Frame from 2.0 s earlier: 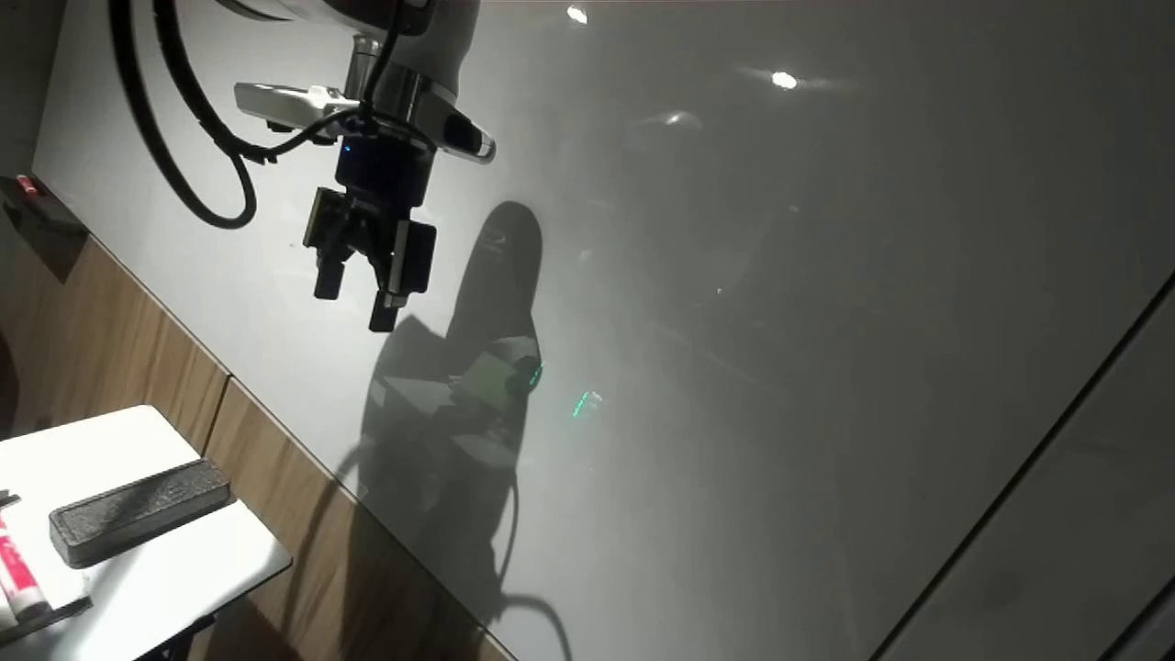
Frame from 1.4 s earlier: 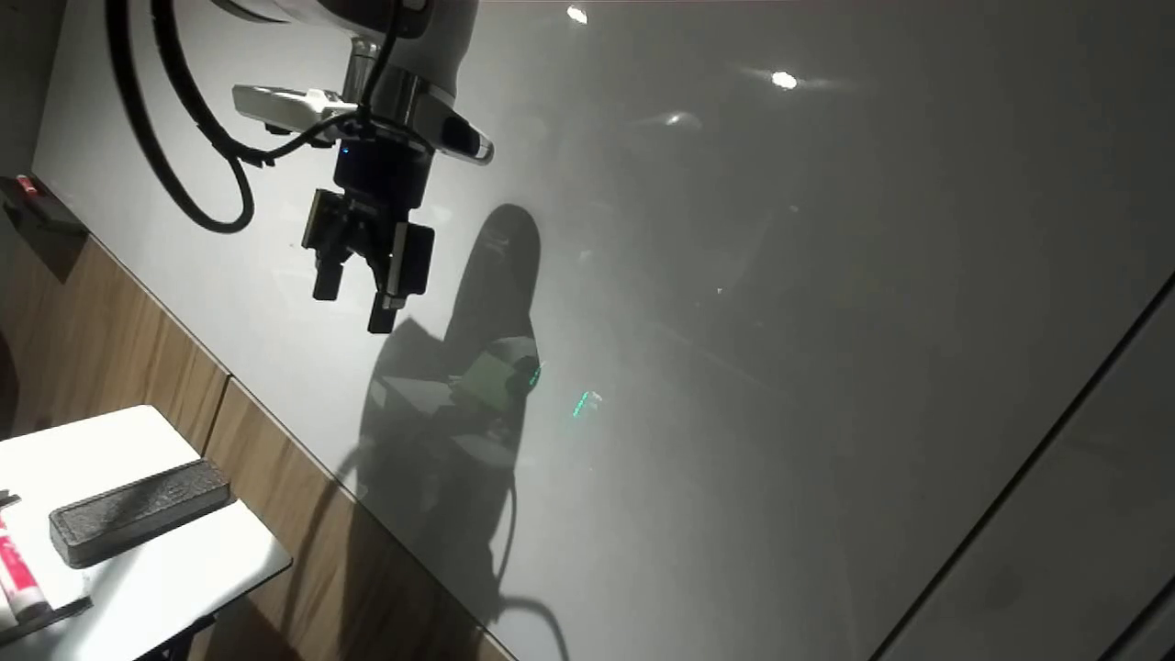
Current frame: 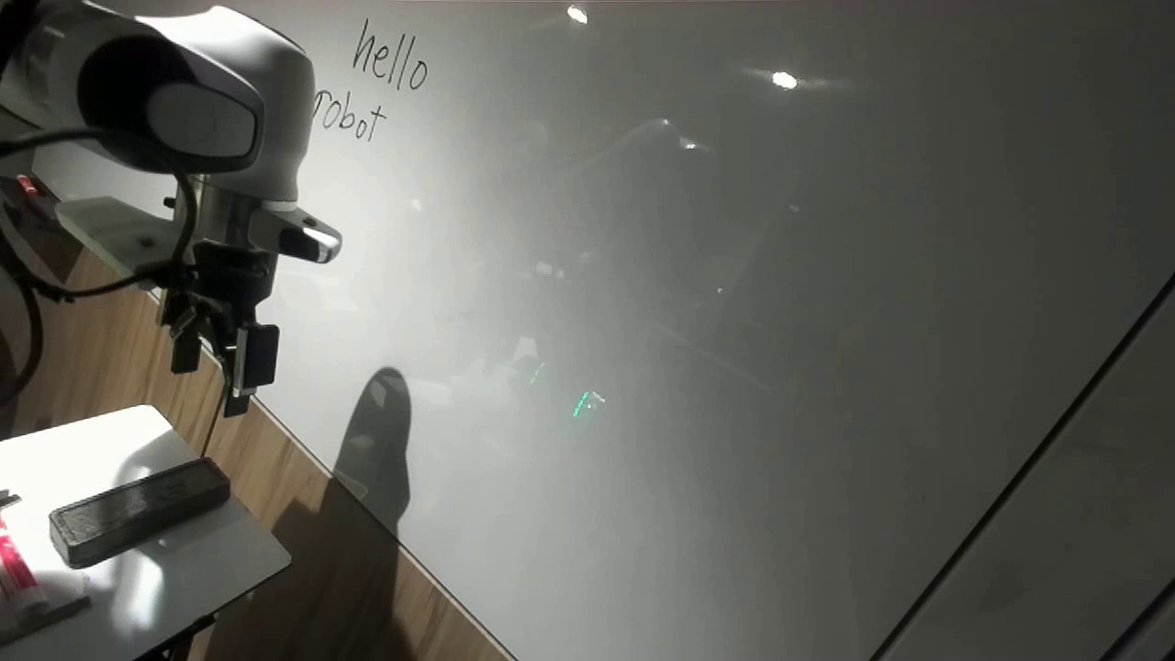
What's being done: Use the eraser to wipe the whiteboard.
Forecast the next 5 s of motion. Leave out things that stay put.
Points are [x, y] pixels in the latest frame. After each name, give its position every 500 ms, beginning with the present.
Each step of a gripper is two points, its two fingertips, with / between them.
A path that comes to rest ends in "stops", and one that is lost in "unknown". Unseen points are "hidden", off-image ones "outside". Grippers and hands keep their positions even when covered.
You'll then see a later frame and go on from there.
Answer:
black whiteboard eraser: [139, 512] [139, 512] [139, 512] [139, 512] [141, 516] [111, 451] [64, 417] [81, 419] [97, 422] [110, 425] [109, 427]
gripper: [235, 411]/[187, 373] [207, 456]/[161, 418] [189, 508]/[144, 465] [169, 533]/[126, 488] [153, 527]/[126, 501] [122, 458]/[93, 437] [71, 422]/[41, 402] [116, 422]/[94, 401] [122, 429]/[102, 408] [123, 429]/[94, 402] [146, 414]/[110, 379]

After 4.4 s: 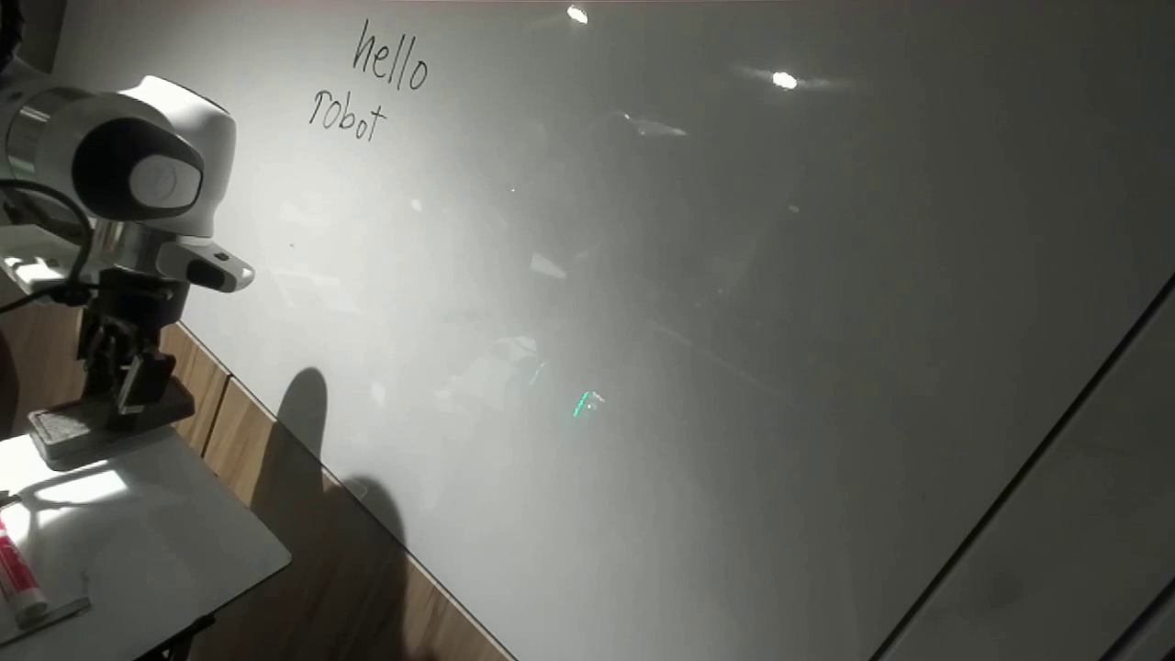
black whiteboard eraser: [110, 424] [109, 427] [107, 430] [106, 432] [106, 432] [108, 432] [113, 433] [135, 416] [225, 327] [314, 239] [382, 171]
gripper: [120, 429]/[96, 405] [140, 421]/[103, 385] [144, 379]/[105, 343] [122, 372]/[76, 338] [123, 415]/[71, 384] [103, 442]/[55, 413] [92, 453]/[65, 435] [111, 439]/[85, 421] [191, 356]/[166, 341] [302, 255]/[280, 240] [379, 194]/[359, 180]

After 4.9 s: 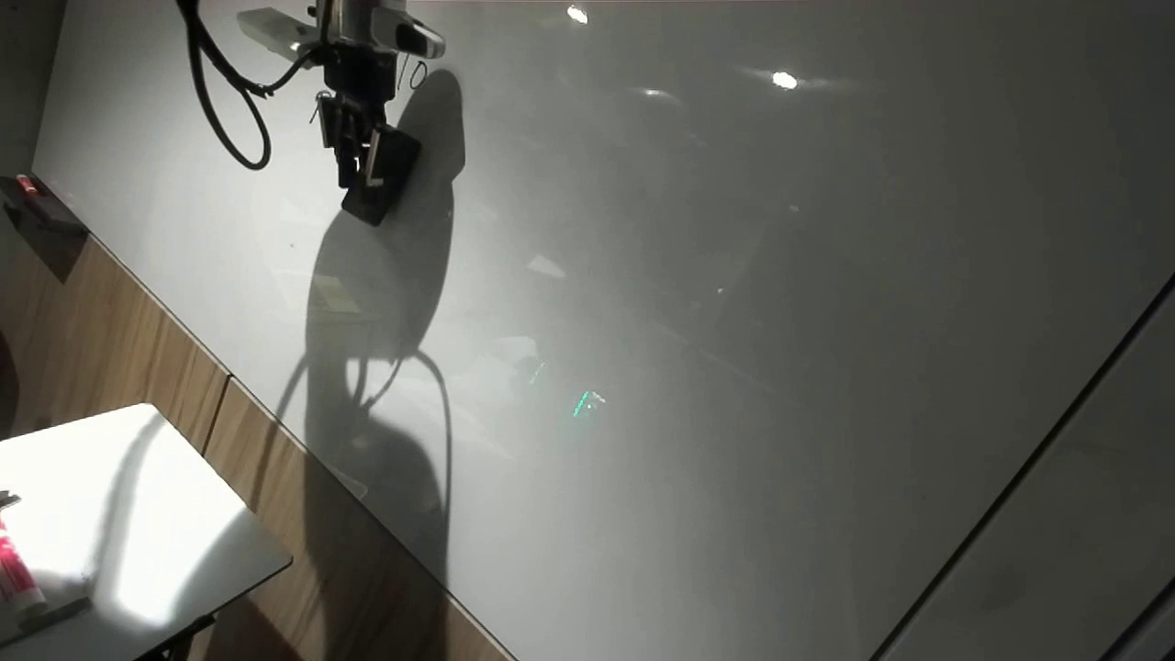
black whiteboard eraser: [380, 174] [387, 163] [368, 127] [336, 79] [314, 67] [297, 75] [308, 101] [358, 149] [386, 129] [412, 104] [428, 60]
gripper: [370, 202]/[350, 188] [381, 192]/[362, 178] [377, 165]/[356, 153] [341, 102]/[319, 89] [276, 87]/[254, 72] [289, 102]/[266, 88] [303, 129]/[281, 117] [350, 179]/[330, 169] [387, 190]/[366, 181] [407, 142]/[384, 135] [427, 84]/[403, 79]

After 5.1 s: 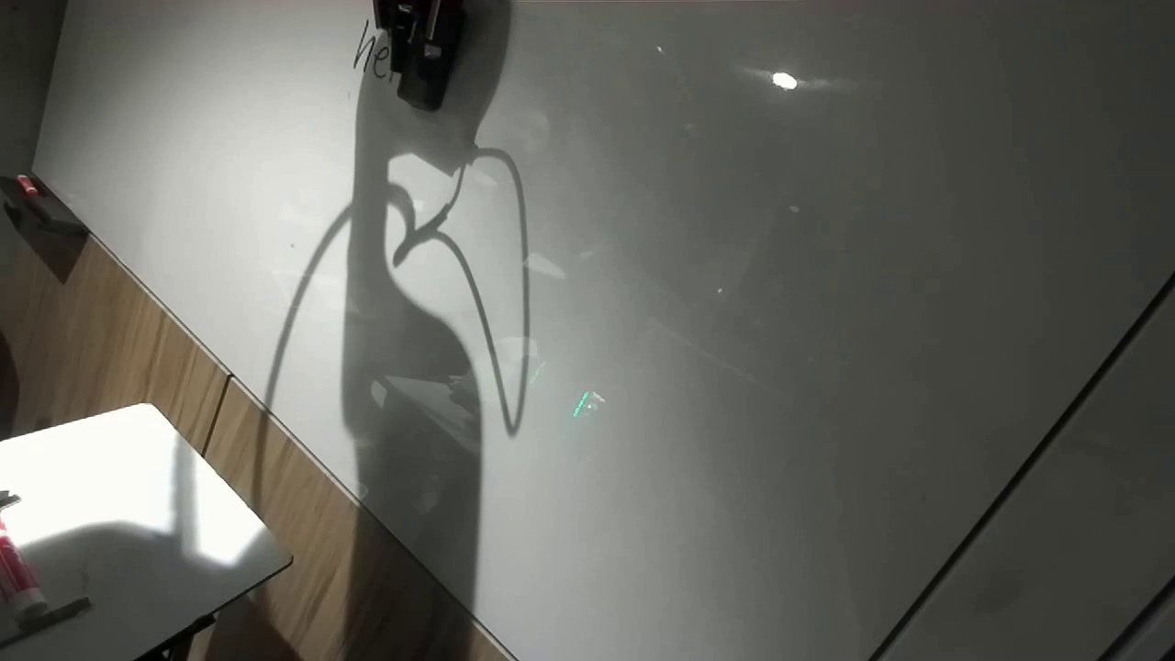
black whiteboard eraser: [430, 53] [400, 34] [359, 21] [319, 13] [310, 72] [325, 50] [352, 22] [389, 43] [398, 68] [270, 109] [148, 284]
gripper: [426, 81]/[402, 75] [398, 61]/[374, 55] [344, 42]/[321, 33] [312, 42]/[288, 32] [307, 99]/[284, 91] [321, 76]/[298, 69] [349, 48]/[326, 42] [385, 68]/[362, 64] [407, 100]/[384, 94] [258, 124]/[231, 116] [126, 306]/[98, 294]

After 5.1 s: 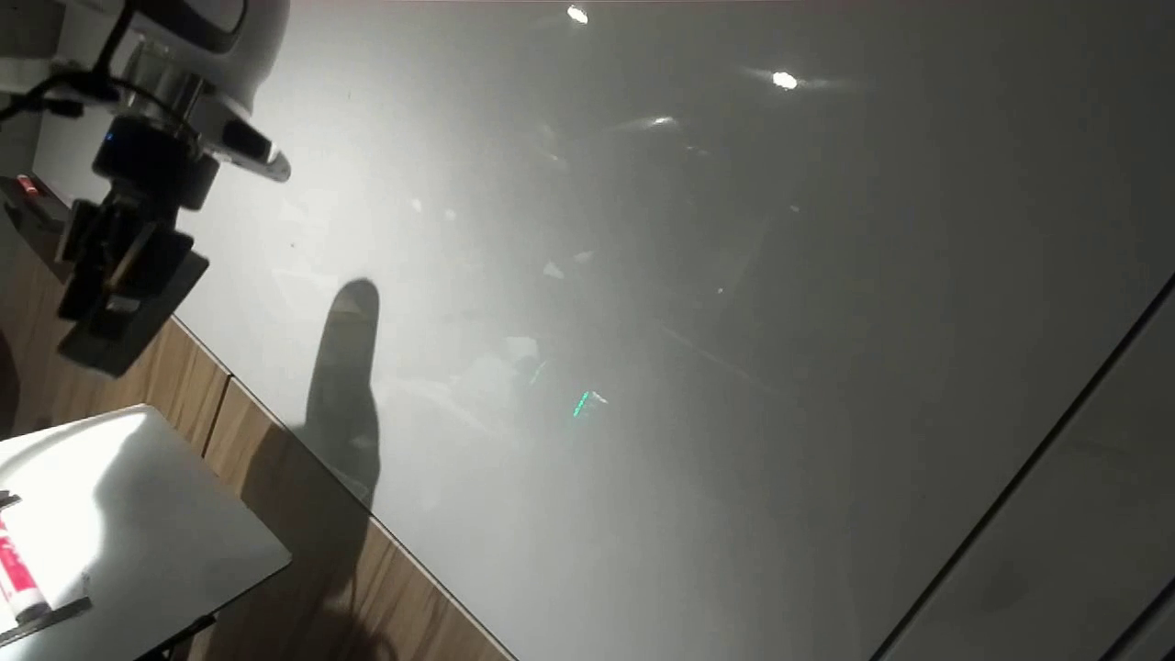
black whiteboard eraser: [132, 308] [125, 386] [117, 463] [112, 514] [112, 514] [112, 514] [112, 514] [135, 504] [158, 493] [177, 486] [182, 490]
gripper: [105, 337]/[78, 324] [91, 473]/[67, 451] [71, 499]/[49, 473] [161, 453]/[137, 433] [196, 444]/[153, 415] [220, 457]/[163, 422] [217, 486]/[159, 451] [183, 508]/[146, 484] [191, 498]/[157, 477] [243, 470]/[211, 452] [252, 482]/[220, 464]

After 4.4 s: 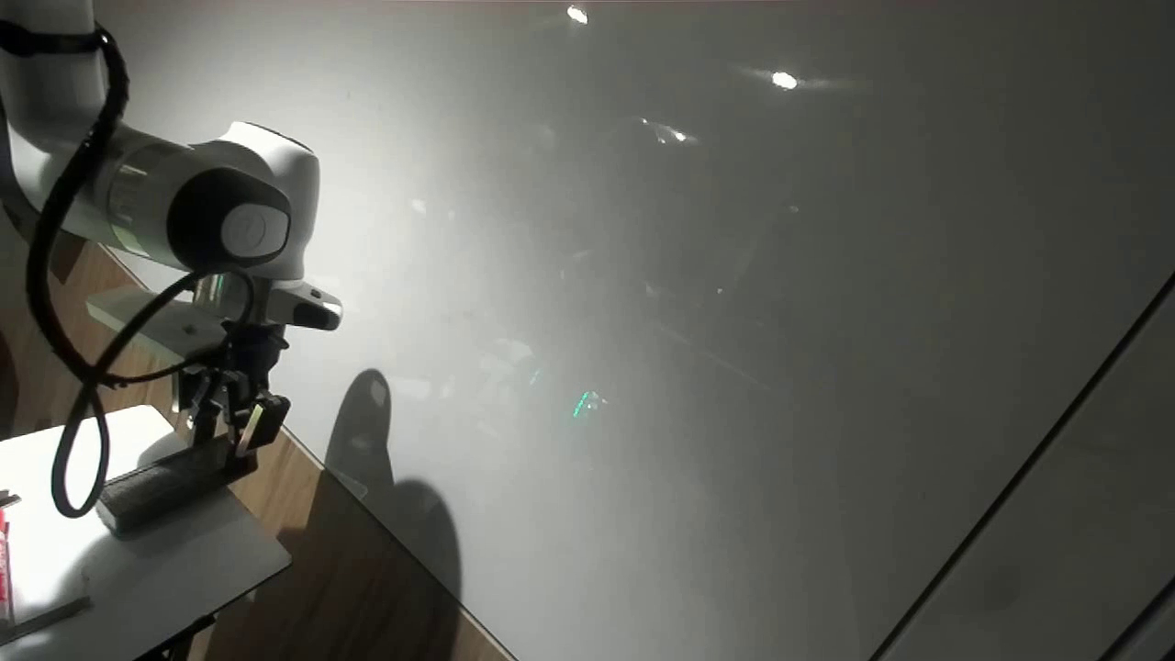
gripper: [236, 471]/[204, 452] [251, 481]/[220, 463] [252, 484]/[221, 465] [247, 486]/[216, 467] [248, 491]/[201, 461] [266, 470]/[215, 439] [315, 389]/[262, 363] [348, 302]/[293, 278] [336, 277]/[282, 252] stops

